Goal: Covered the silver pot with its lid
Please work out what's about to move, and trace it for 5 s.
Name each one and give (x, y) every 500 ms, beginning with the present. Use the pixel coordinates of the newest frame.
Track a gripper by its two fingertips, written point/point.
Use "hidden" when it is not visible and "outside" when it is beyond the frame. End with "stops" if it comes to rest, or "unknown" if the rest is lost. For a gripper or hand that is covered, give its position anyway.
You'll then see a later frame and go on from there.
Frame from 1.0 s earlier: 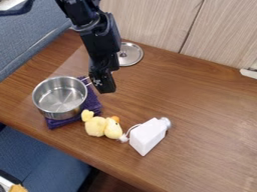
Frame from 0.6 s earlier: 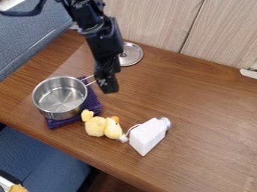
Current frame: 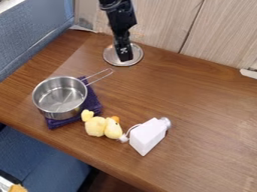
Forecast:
round silver lid: (123, 54) (123, 54) (123, 54) (123, 54) (122, 54) (122, 55) (123, 43) (102, 43) (78, 62) (55, 80) (52, 92)
black robot gripper: (126, 60)/(124, 47) (132, 52)/(129, 40) (130, 57)/(128, 45) (129, 60)/(126, 50) (126, 56)/(126, 53) (126, 56)/(125, 52) (129, 44)/(128, 40) (108, 45)/(107, 41) (85, 66)/(84, 61) (62, 86)/(62, 81) (59, 99)/(59, 93)

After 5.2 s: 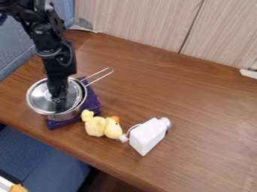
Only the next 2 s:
round silver lid: (54, 96) (59, 96) stops
black robot gripper: (59, 103)/(60, 97) (64, 101)/(65, 94) (65, 91)/(66, 78) (66, 82)/(66, 63) (67, 76)/(67, 54)

